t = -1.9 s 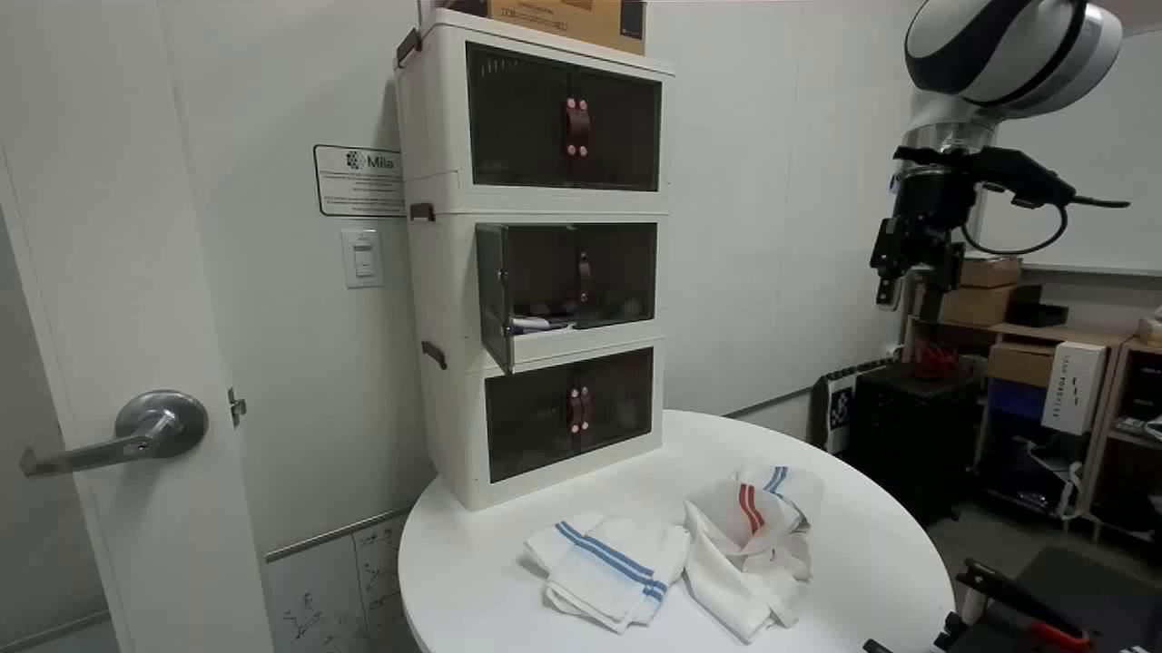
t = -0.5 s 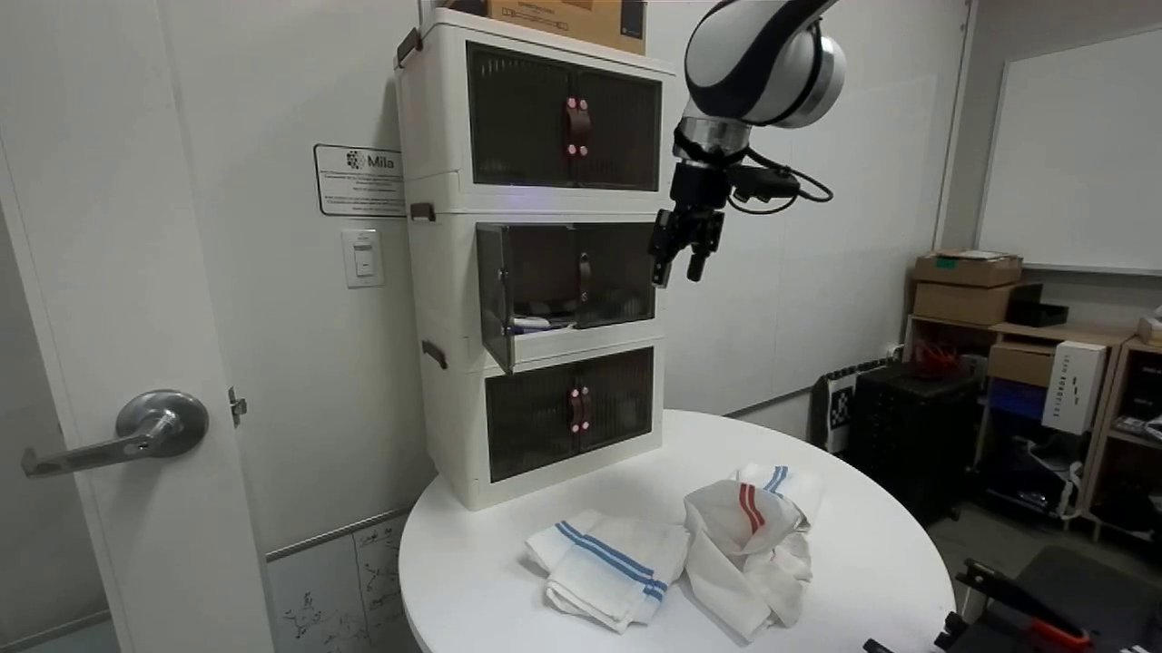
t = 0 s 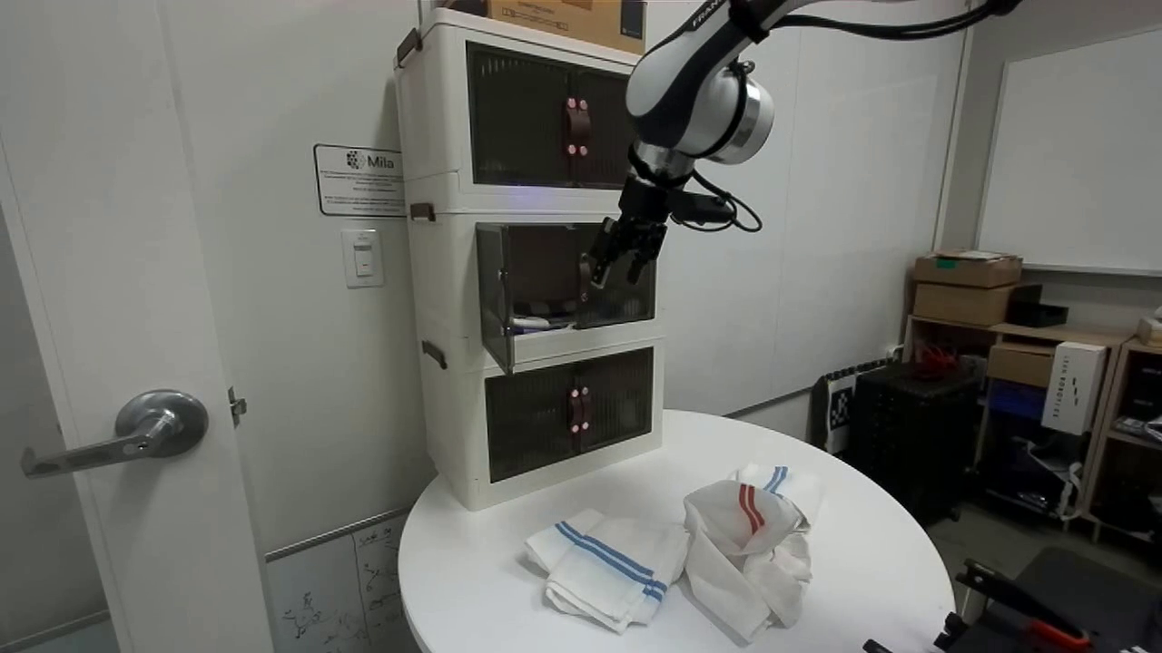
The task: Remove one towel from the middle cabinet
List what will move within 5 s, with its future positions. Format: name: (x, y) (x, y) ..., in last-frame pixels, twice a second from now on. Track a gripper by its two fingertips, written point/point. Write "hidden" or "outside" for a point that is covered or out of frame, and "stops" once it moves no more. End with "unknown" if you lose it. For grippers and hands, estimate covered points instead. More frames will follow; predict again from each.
gripper: (631, 282)/(599, 287) (592, 305)/(563, 314) (566, 307)/(539, 324) (553, 298)/(525, 317) (542, 292)/(516, 312) (536, 295)/(509, 315) (533, 296)/(509, 315) (522, 299)/(494, 317) (526, 305)/(497, 320) (535, 297)/(507, 314) (537, 295)/(509, 313)

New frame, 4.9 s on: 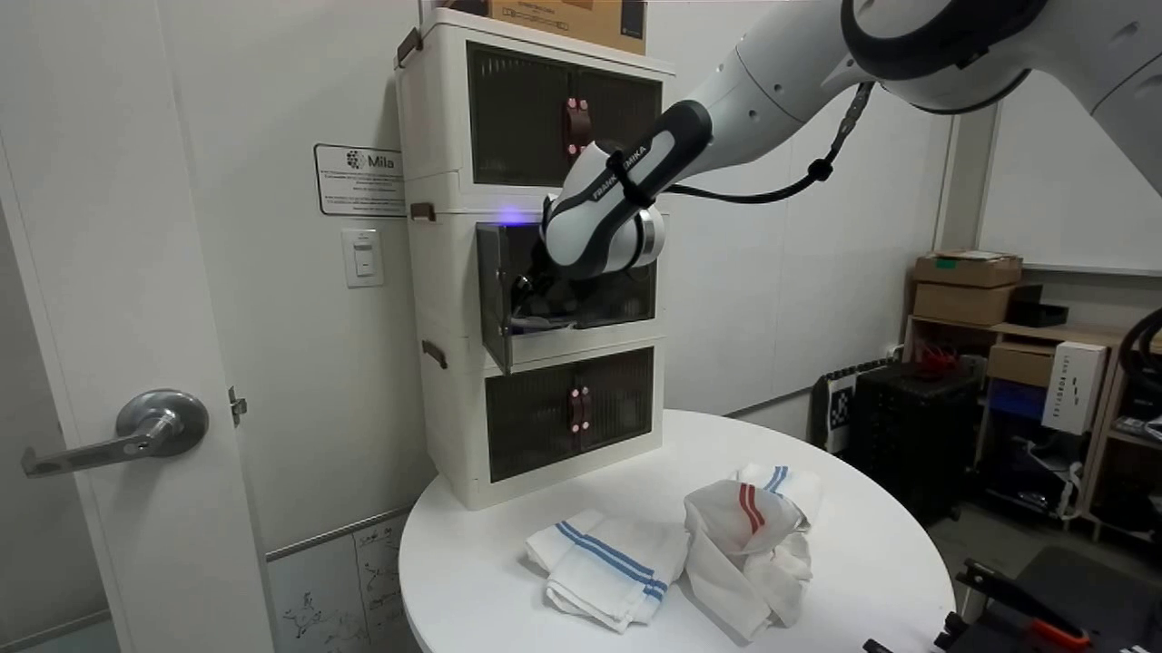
gripper: (538, 295)/(510, 313) (537, 295)/(510, 315) (544, 297)/(518, 318) (549, 309)/(523, 330) (550, 321)/(525, 344) (525, 317)/(499, 339) (515, 293)/(488, 314) (496, 311)/(483, 319) (489, 315)/(487, 317) (506, 315)/(504, 318) (556, 300)/(553, 302)

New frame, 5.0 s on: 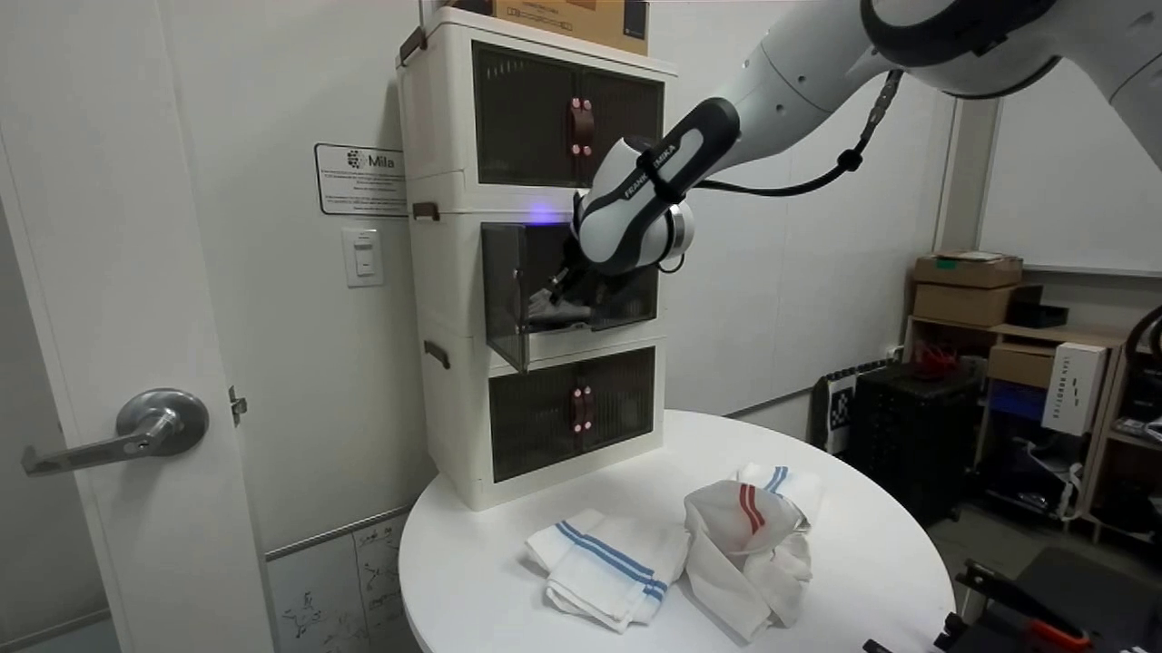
folded white towel with red stripes: (563, 310) (576, 305) (588, 307) (600, 324) (620, 371) (640, 421) (651, 498) (649, 544) (634, 546) (615, 532) (612, 536)
tinted right-hinged cabinet door: (625, 276) (638, 278) (649, 278) (652, 278) (651, 278) (650, 278) hidden hidden hidden (650, 278) (650, 278)
gripper: (556, 300)/(553, 302) (579, 289)/(577, 291) (597, 282)/(595, 283) (603, 267)/(601, 268) (625, 294)/(622, 296) (638, 366)/(636, 368) (649, 439)/(648, 441) (643, 484)/(641, 486) (621, 494)/(619, 496) (585, 461)/(580, 467) (592, 423)/(576, 438)

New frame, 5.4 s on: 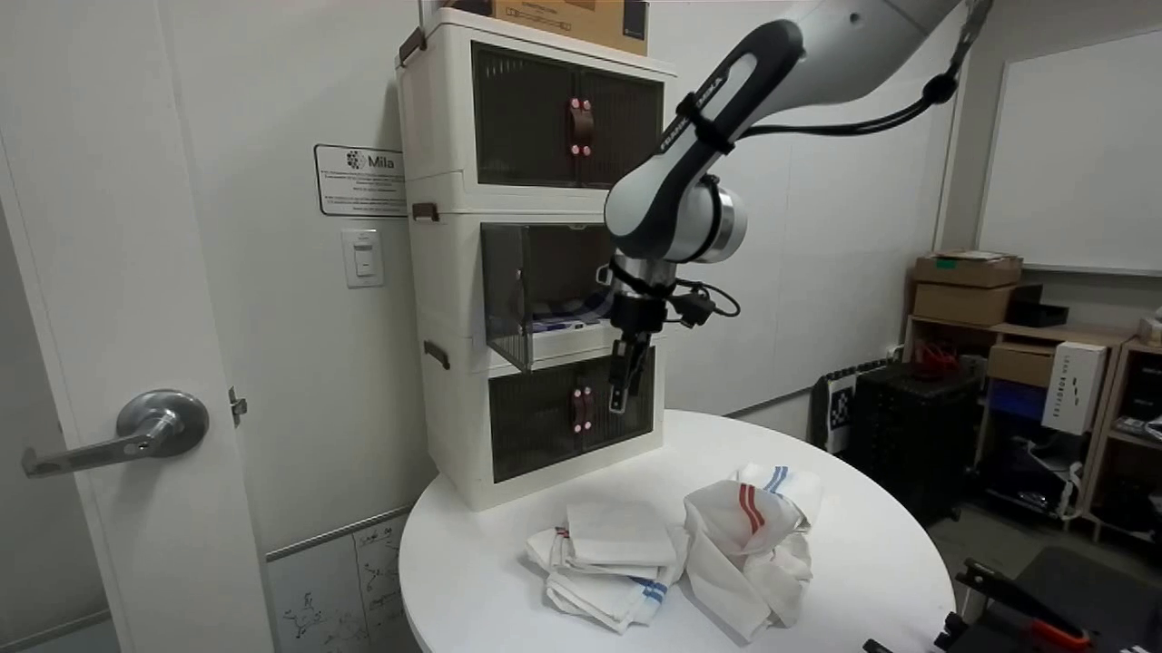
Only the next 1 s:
gripper: (630, 397)/(616, 413) (704, 352)/(683, 366) (767, 316)/(733, 325)

